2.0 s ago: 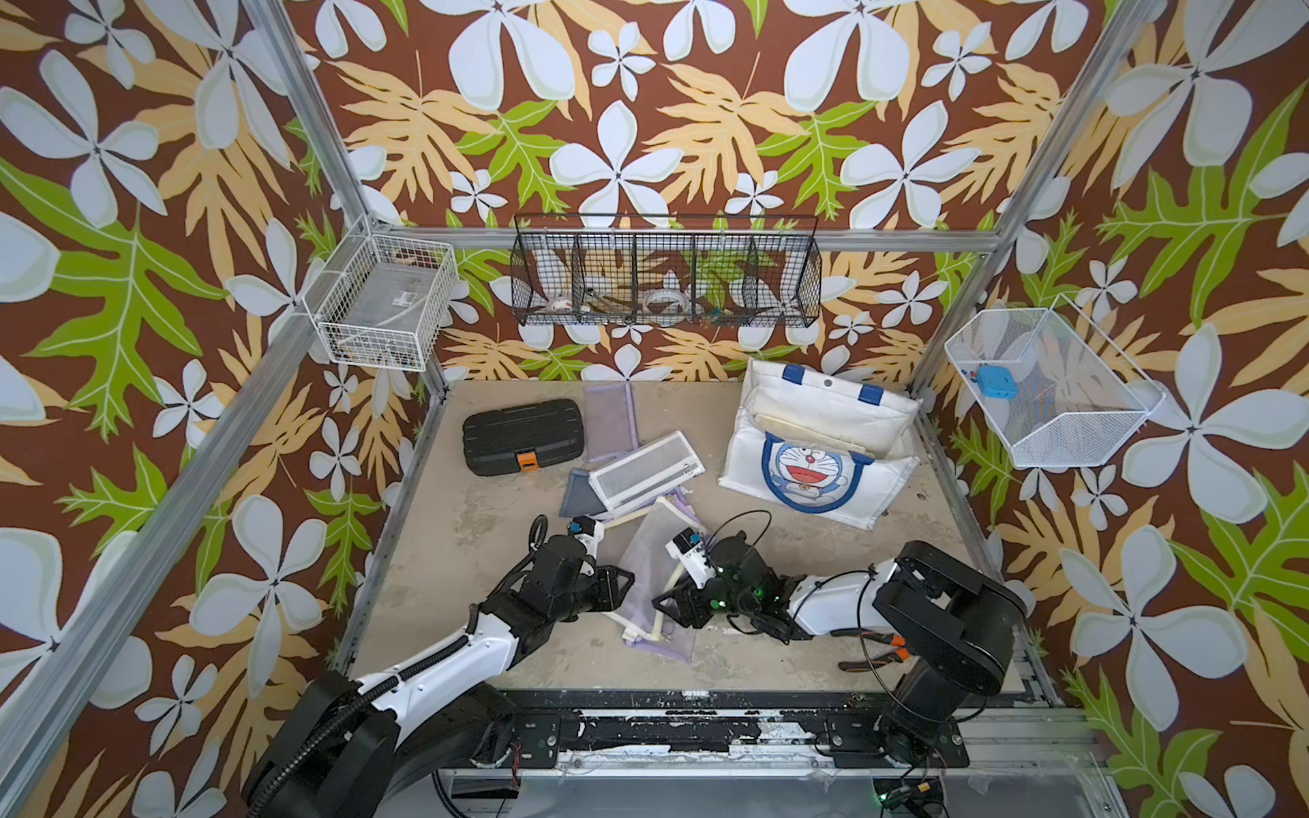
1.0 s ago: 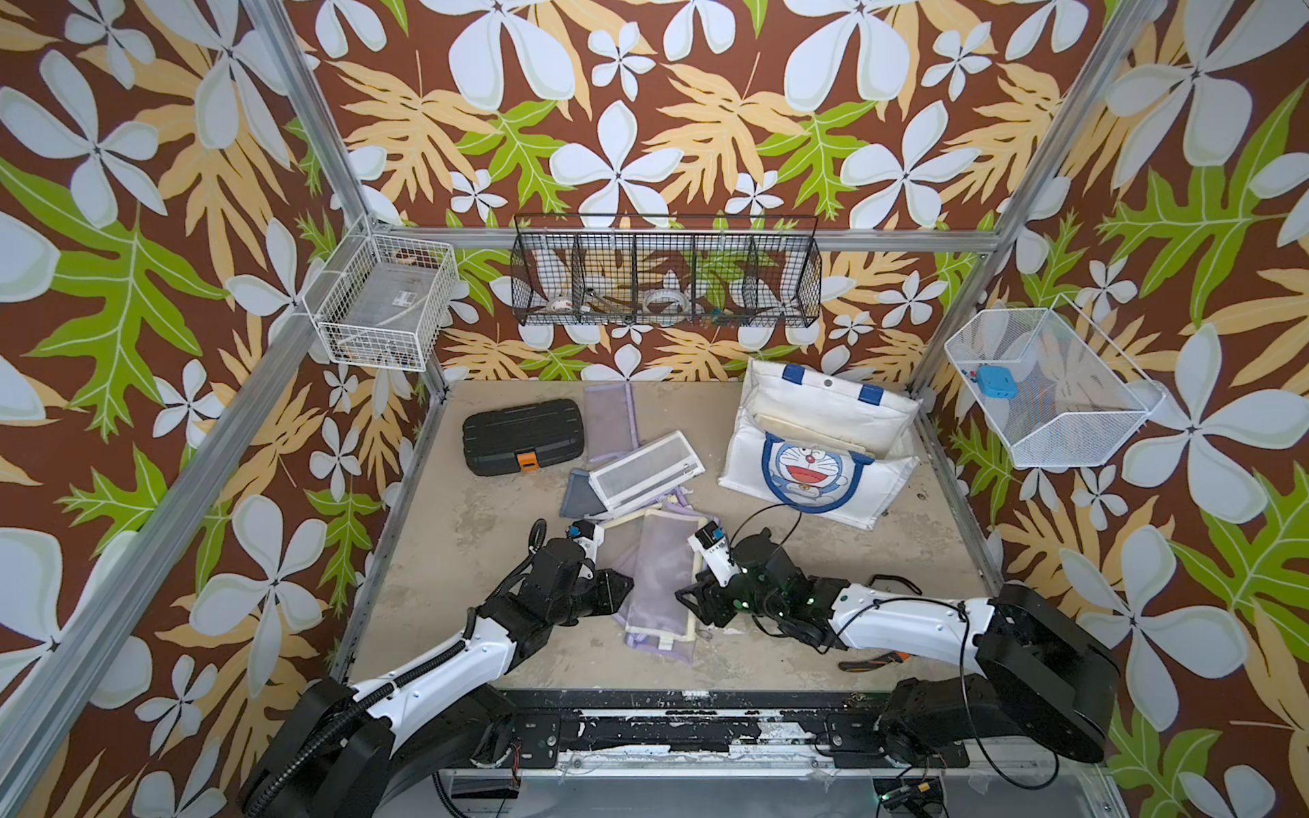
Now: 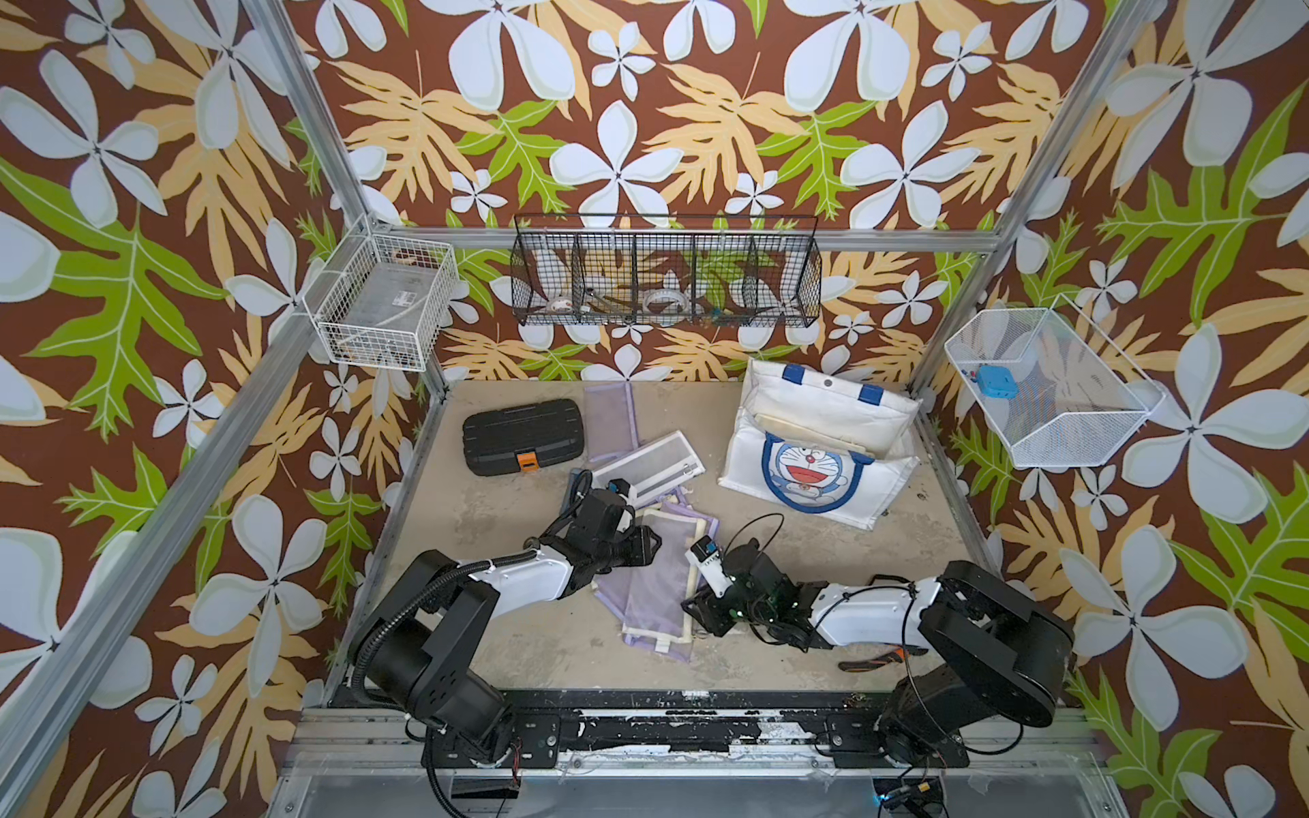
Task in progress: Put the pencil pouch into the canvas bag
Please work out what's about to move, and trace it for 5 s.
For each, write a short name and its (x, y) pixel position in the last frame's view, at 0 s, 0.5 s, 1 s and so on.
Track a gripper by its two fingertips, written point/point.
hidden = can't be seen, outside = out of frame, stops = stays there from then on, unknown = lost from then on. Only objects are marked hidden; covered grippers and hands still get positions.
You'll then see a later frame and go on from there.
cream-edged mesh pencil pouch: (661, 575) (657, 571) (653, 569) (652, 570) (650, 568) (646, 560) (673, 569) (690, 566) (739, 503) (803, 395) (815, 390)
robot's left gripper: (643, 543)/(661, 543) (646, 536)/(659, 536) (648, 525)/(662, 524) (645, 524)/(655, 524) (643, 525)/(645, 525) (644, 517)/(646, 517) (661, 532)/(662, 533) (671, 545)/(671, 547) (639, 498)/(669, 517) (616, 509)/(652, 524) (624, 515)/(657, 532)
robot's right gripper: (684, 608)/(699, 595) (681, 605)/(695, 593) (679, 603)/(692, 591) (677, 603)/(690, 590) (678, 606)/(693, 592) (689, 593)/(716, 559) (703, 583)/(723, 541) (699, 576)/(700, 572) (749, 511)/(750, 510) (846, 376)/(848, 375) (834, 395)/(835, 393)

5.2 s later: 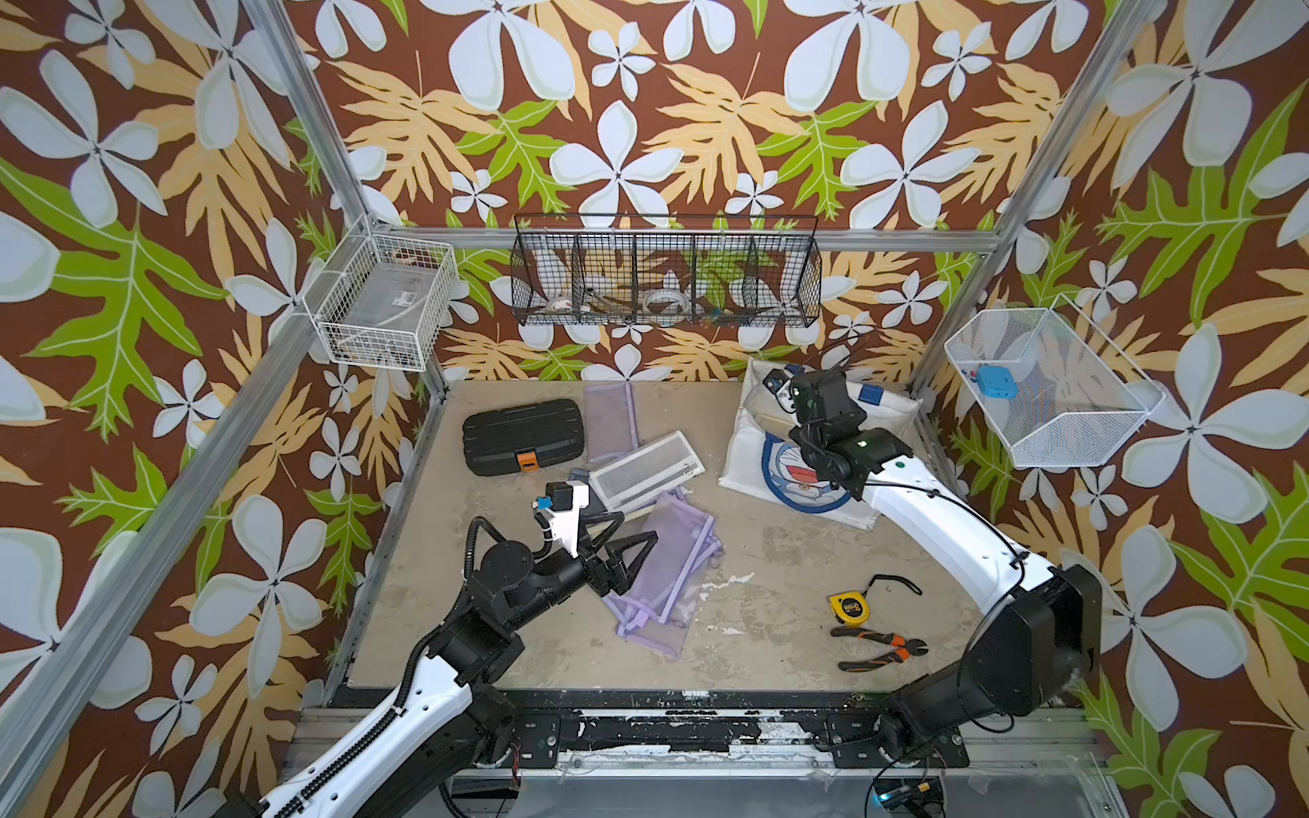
purple mesh pencil pouch: (661, 558) (661, 558) (661, 558) (661, 558) (660, 557) (658, 554) (657, 552) (659, 531) (674, 516) (694, 534) (701, 540)
robot's left gripper: (624, 516)/(655, 535) (622, 517)/(653, 536) (619, 524)/(656, 531) (616, 548)/(652, 548) (620, 559)/(652, 560) (630, 560)/(655, 560) (652, 555)/(660, 556) (652, 529)/(654, 529) (657, 530)/(657, 532) (669, 549)/(669, 551) (673, 548)/(673, 550)
robot's right gripper: (828, 406)/(830, 405) (816, 420)/(846, 393) (776, 431)/(822, 403) (720, 577)/(748, 555) (693, 572)/(715, 557) (684, 572)/(700, 561) (682, 571)/(698, 560) (695, 555)/(725, 529) (715, 551)/(730, 512) (725, 550)/(725, 526) (729, 541)/(729, 539)

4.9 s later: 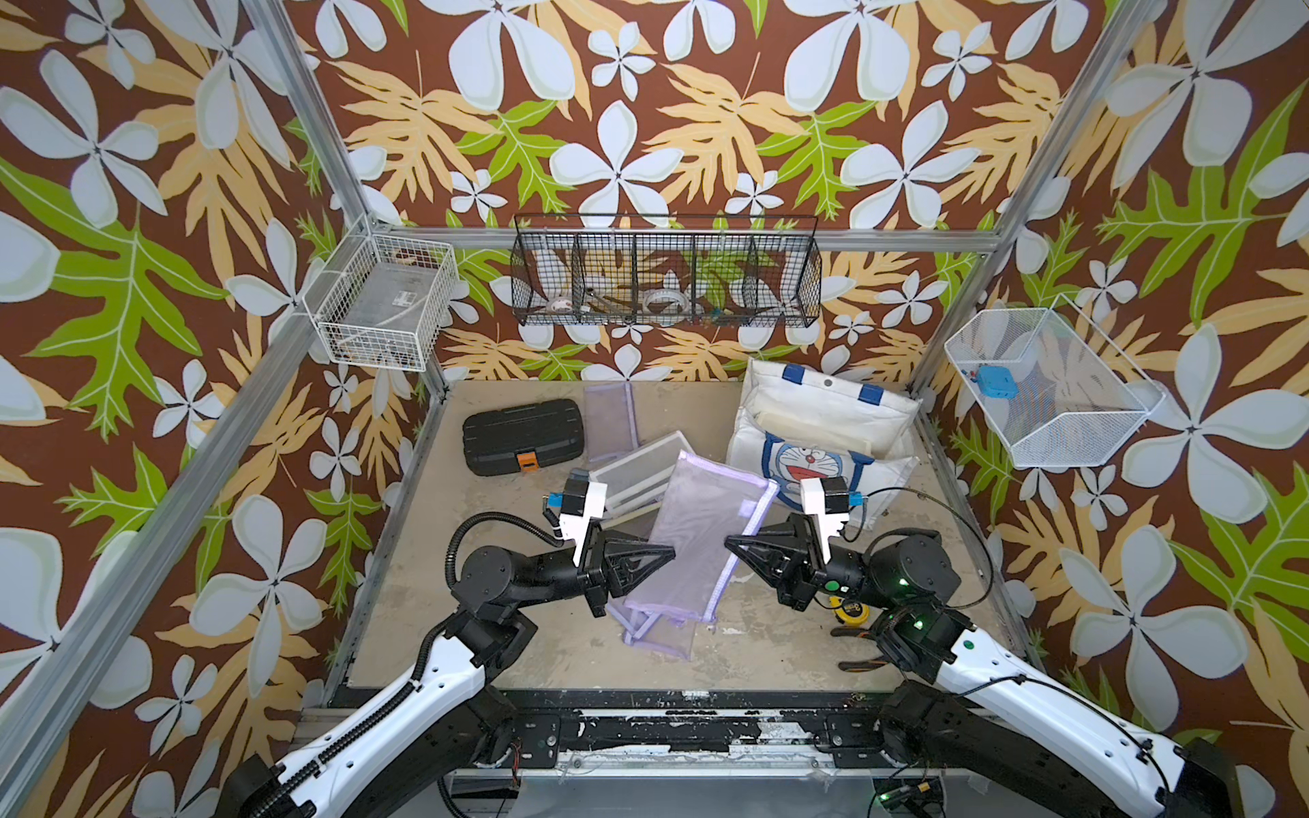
purple mesh pencil pouch: (700, 538) (754, 453) (820, 344) (824, 378) (814, 406) (820, 421) stops
robot's left gripper: (673, 549)/(673, 551) (660, 513)/(678, 549) (630, 528)/(661, 547) (639, 538)/(664, 556) (634, 533)/(662, 547) (627, 546)/(659, 549) (600, 555)/(631, 552) (609, 575)/(633, 572) (624, 581)/(641, 578) (626, 578)/(634, 577) (612, 588)/(628, 585)
robot's right gripper: (727, 540)/(726, 536) (737, 489)/(738, 488) (835, 379)/(837, 378) (843, 398)/(844, 397) (821, 418)/(842, 399) (780, 436)/(819, 413) (713, 594)/(737, 573) (687, 603)/(704, 589) (672, 593)/(686, 580) stops

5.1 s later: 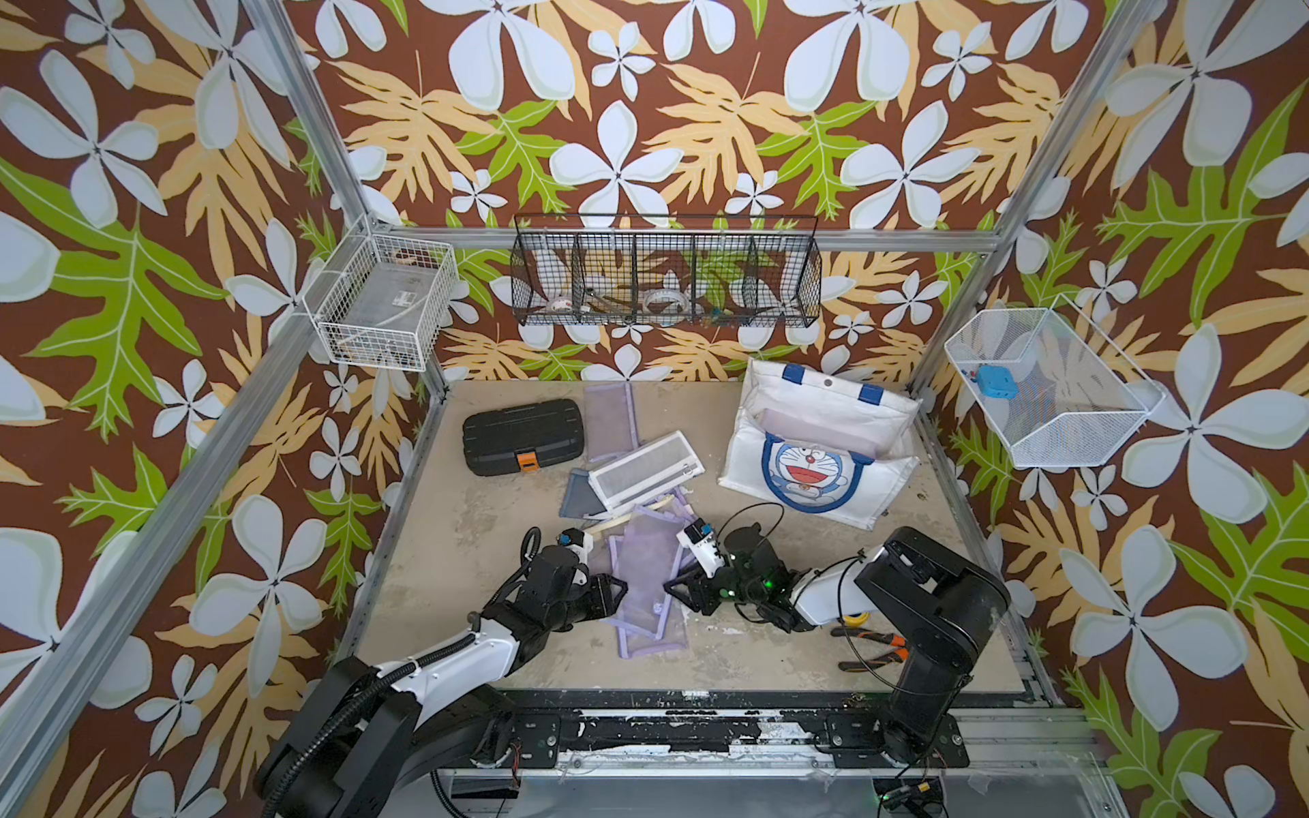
purple mesh pencil pouch: (648, 571) (647, 571) (644, 558) (650, 542) (671, 526) (686, 515) (692, 521) (716, 501) (761, 436) (785, 391) (795, 417)
robot's left gripper: (609, 591)/(626, 587) (603, 606)/(613, 603) (618, 603)/(620, 602) (630, 553)/(632, 553) (650, 524)/(651, 525) (664, 511)/(664, 512) (665, 512)/(664, 512) (664, 518)/(664, 518) (633, 503)/(648, 506) (630, 519)/(648, 524) (633, 520)/(649, 528)
robot's right gripper: (667, 590)/(678, 580) (667, 590)/(678, 580) (666, 591)/(678, 580) (693, 566)/(716, 542) (738, 554)/(752, 527) (744, 562)/(770, 523) (713, 553)/(734, 516) (715, 532)/(717, 529) (795, 420)/(797, 419) (831, 397)/(832, 396) (826, 425)/(828, 423)

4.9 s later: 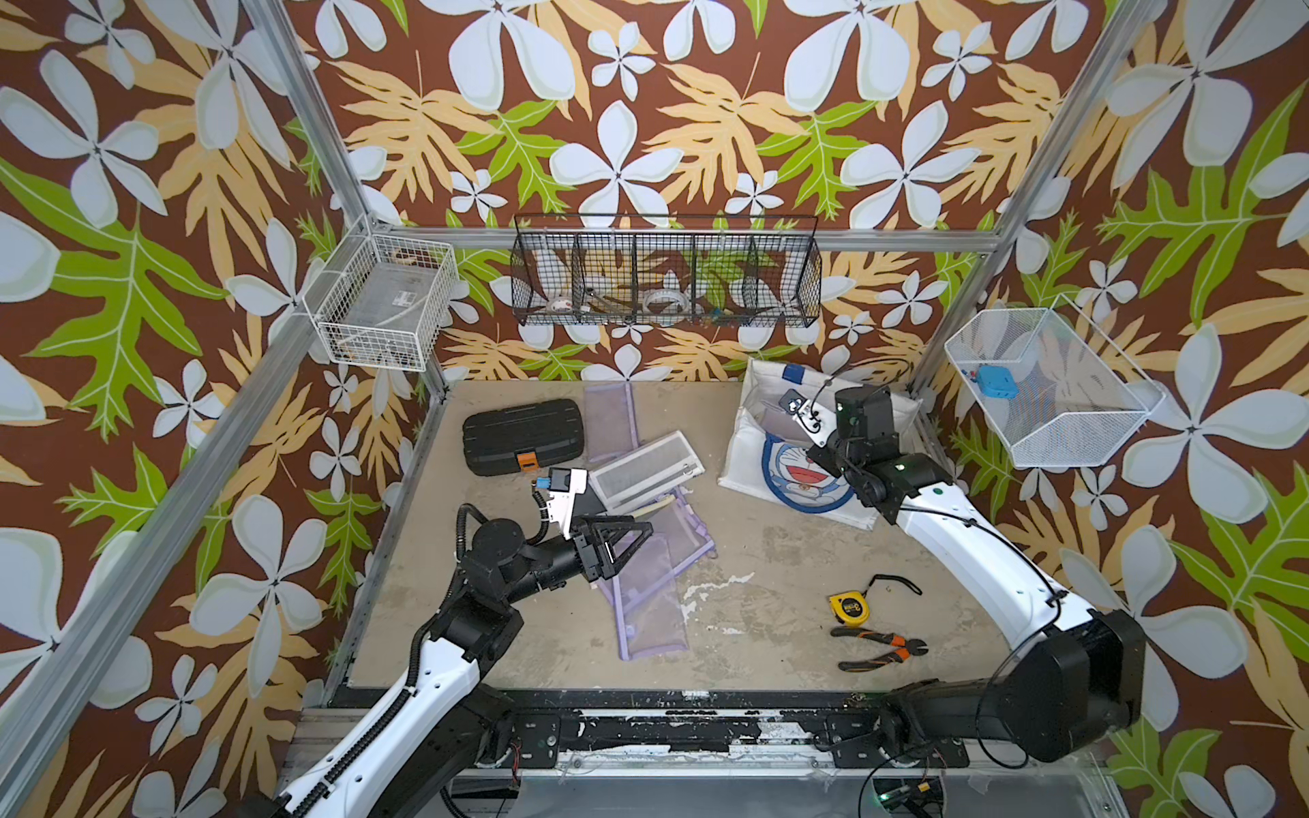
purple mesh pencil pouch: (794, 415) (804, 424) (815, 432) stops
purple mesh pencil pouch: (648, 593) (648, 593) (648, 593) (648, 593) (648, 593) (651, 575) (650, 541) (655, 535) (662, 547) (683, 535) (729, 481)
robot's left gripper: (633, 519)/(650, 527) (631, 521)/(650, 526) (606, 547)/(631, 544) (601, 577)/(618, 571) (613, 576)/(627, 572) (628, 560)/(630, 559) (617, 516)/(619, 516) (627, 521)/(628, 524) (633, 536)/(634, 539) (634, 519)/(639, 533) (609, 505)/(641, 518)
robot's right gripper: (829, 424)/(830, 422) (816, 429)/(849, 400) (768, 467)/(812, 438) (677, 579)/(710, 549) (657, 585)/(688, 562) (658, 590)/(688, 565) (676, 555)/(708, 515) (686, 573)/(703, 518) (683, 559)/(685, 539) (698, 545)/(699, 542) (741, 497)/(743, 494)

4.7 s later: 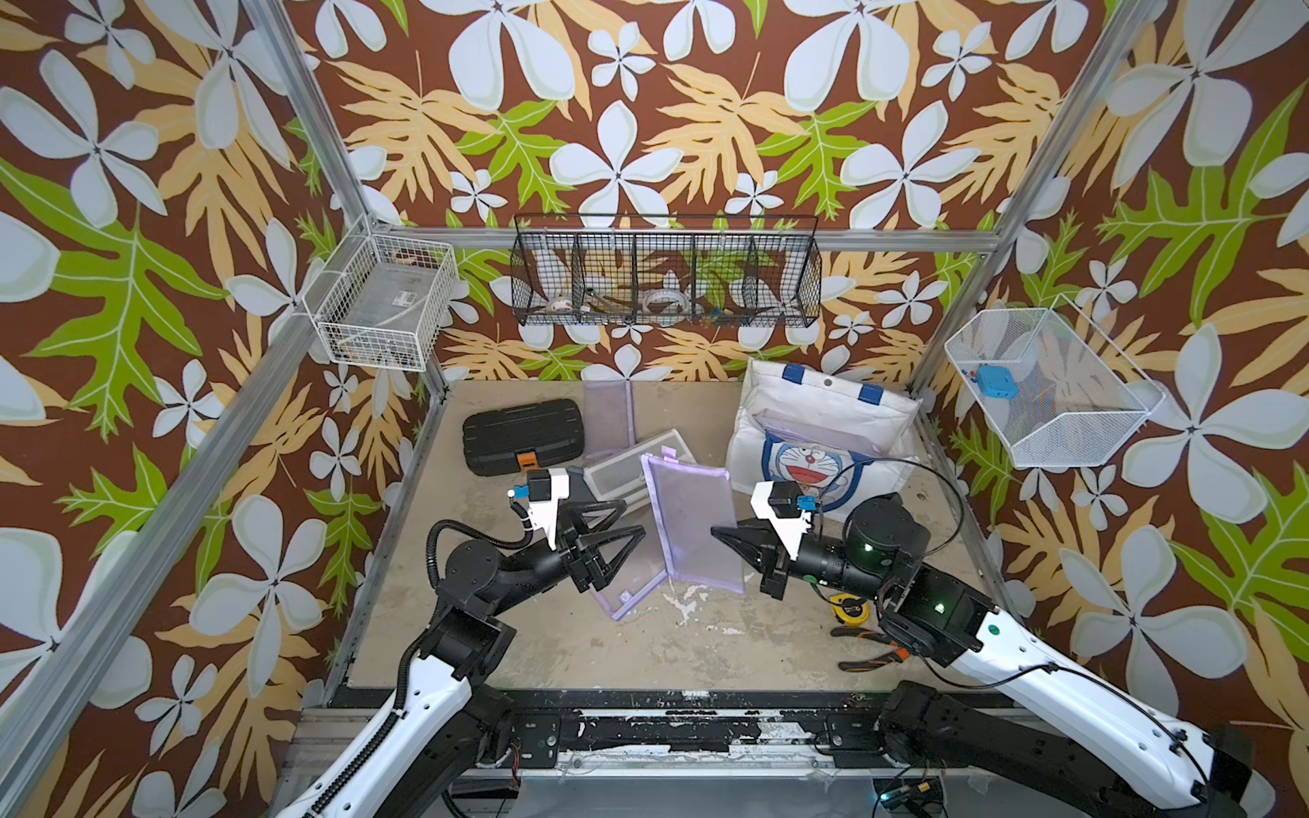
purple mesh pencil pouch: (695, 524) (752, 453) (810, 389) (809, 399) (808, 411) (812, 422) (823, 427) stops
purple mesh pencil pouch: (640, 554) (640, 554) (640, 554) (640, 554) (640, 554) (640, 554) (640, 554) (641, 553) (642, 553) (641, 539) (637, 506)
robot's left gripper: (625, 503)/(642, 528) (602, 518)/(636, 526) (614, 529)/(642, 536) (618, 532)/(644, 541) (618, 533)/(643, 542) (615, 526)/(645, 529) (582, 564)/(616, 555) (584, 601)/(608, 590) (601, 605)/(615, 597) (610, 596)/(612, 595) (622, 559)/(623, 559)
robot's right gripper: (712, 531)/(713, 528) (779, 455)/(781, 453) (832, 399)/(834, 397) (844, 385)/(846, 383) (834, 414)/(841, 409) (832, 408)/(862, 390) (728, 487)/(765, 462) (699, 546)/(731, 522) (699, 542)/(730, 517) (703, 543)/(734, 519) (722, 551)/(752, 524)

